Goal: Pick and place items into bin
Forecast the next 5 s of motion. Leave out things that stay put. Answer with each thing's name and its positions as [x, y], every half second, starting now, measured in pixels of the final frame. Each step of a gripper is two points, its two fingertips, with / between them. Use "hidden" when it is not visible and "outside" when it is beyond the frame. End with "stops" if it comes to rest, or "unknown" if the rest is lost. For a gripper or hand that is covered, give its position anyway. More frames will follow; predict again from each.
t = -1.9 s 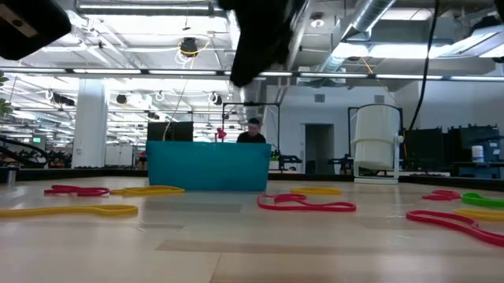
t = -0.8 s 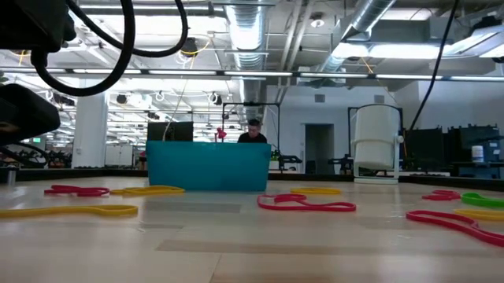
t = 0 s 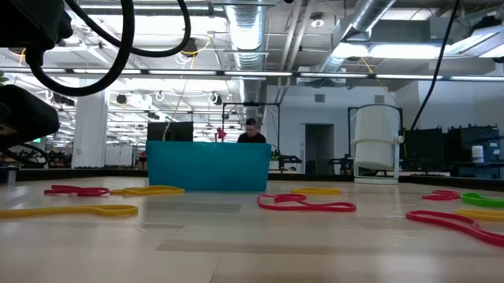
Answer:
yellow rubber band: hidden hidden hidden [204, 111] [221, 122] [238, 133] [249, 140] hidden hidden hidden hidden
robot's left gripper: outside outside [130, 57]/[130, 57] [239, 90]/[239, 90] [236, 128]/[236, 128] [253, 137]/[253, 137] [254, 138]/[254, 138] [239, 122]/[238, 121] [215, 34]/[212, 31] [211, 20]/[207, 16] [182, 15]/[183, 12]
robot's right gripper: outside outside outside/[265, 2] outside outside outside outside outside outside [411, 18]/[407, 26] [371, 33]/[367, 42]

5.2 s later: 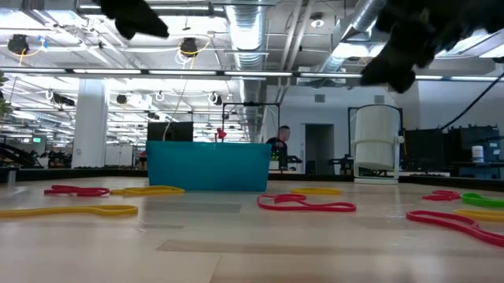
yellow rubber band: [315, 191] [315, 191] [315, 191] [315, 190] [269, 53] [223, 123] hidden hidden hidden hidden hidden
robot's left gripper: [170, 37]/[169, 33] [175, 66]/[174, 62] [174, 66]/[173, 62] [174, 66]/[173, 62] [174, 67]/[173, 63] [173, 67]/[172, 64] [173, 68]/[172, 64] [172, 69]/[171, 65] [169, 74]/[168, 70] [167, 94]/[166, 88] [167, 148]/[172, 143]
robot's right gripper: [361, 77]/[359, 84] [333, 162]/[332, 163] [324, 197]/[323, 196] [323, 198]/[323, 198] [257, 31]/[257, 31] [209, 111]/[209, 111] [217, 176]/[217, 176] [209, 157]/[211, 156] [216, 94]/[215, 98] [213, 79]/[209, 87] [298, 15]/[291, 24]

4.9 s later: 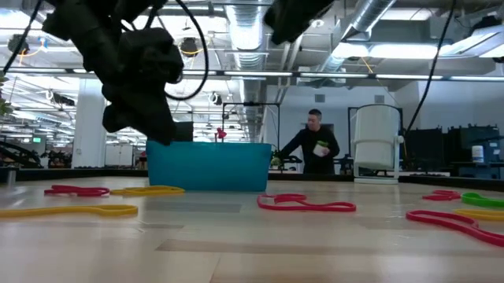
yellow rubber band: [148, 190] [148, 190] [148, 190] [148, 190] [149, 190] [149, 190] [182, 139] hidden hidden hidden hidden
robot's left gripper: [171, 143]/[175, 137] [147, 168]/[153, 166] [134, 184]/[139, 185] [138, 183]/[143, 184] [136, 190]/[141, 191] [138, 194]/[139, 194] [199, 130]/[199, 130] [210, 123]/[210, 123] [211, 156]/[211, 156] [209, 156]/[211, 156] [213, 126]/[215, 124]
robot's right gripper: [283, 34]/[275, 43] outside [342, 32]/[336, 41] [333, 68]/[329, 75] [327, 74]/[324, 80] stops

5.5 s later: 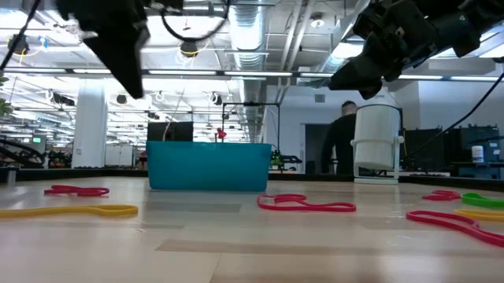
robot's left gripper: [141, 98]/[139, 99] [121, 125]/[116, 122] [104, 177]/[95, 174] [85, 180]/[75, 176] [67, 180]/[56, 179] [65, 179]/[54, 178] [76, 174]/[66, 170] [61, 204]/[51, 204] [57, 213]/[46, 213] [68, 209]/[68, 209] [27, 208]/[23, 207]
robot's right gripper: [331, 81]/[328, 87] [329, 81]/[326, 87] [329, 80]/[326, 86] [335, 80]/[332, 87] [338, 76]/[336, 83] [341, 67]/[338, 75] stops

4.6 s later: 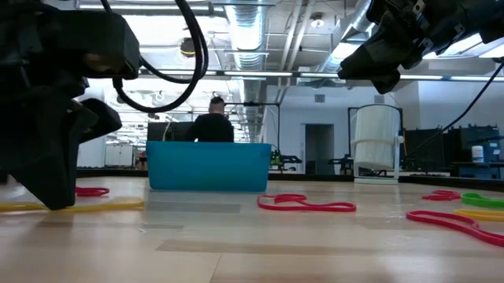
yellow rubber band: [72, 206] [65, 211] [65, 211] [65, 211] [68, 199] [71, 186] [157, 140] [190, 124] [208, 124] [206, 146] hidden
robot's left gripper: [71, 206]/[71, 206] [17, 210]/[7, 209] [7, 217]/outside [19, 233]/outside [18, 236]/[14, 238] [98, 151]/[98, 151] [167, 102]/[167, 102] [203, 79]/[203, 79] [200, 94]/[200, 94] [209, 128]/[209, 128] [212, 127]/[212, 131]

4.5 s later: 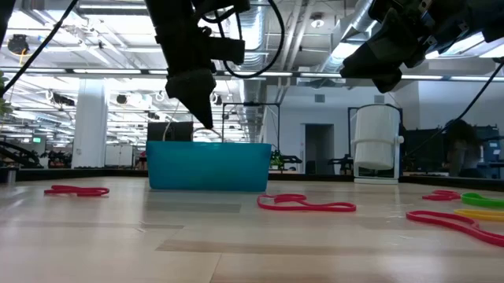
yellow rubber band: [482, 215] [482, 215] [482, 215] [482, 215] [482, 214] [482, 213] [456, 199] [321, 118] [228, 115] hidden hidden
robot's left gripper: [209, 128]/[209, 128] [212, 127]/[212, 131] [206, 66]/[207, 68] outside [157, 46]/[158, 46] [166, 40]/[167, 38] [163, 33]/[163, 31] [163, 32]/[165, 30] [160, 35]/[162, 34] [150, 48]/[152, 47] [150, 48]/[152, 47]
robot's right gripper: [344, 66]/[340, 74] [344, 66]/[341, 75] [361, 98]/[358, 105] [430, 68]/[423, 81] outside outside outside [345, 89]/[345, 89] [214, 78]/[214, 78] [203, 157]/[203, 157] [194, 156]/[199, 154]

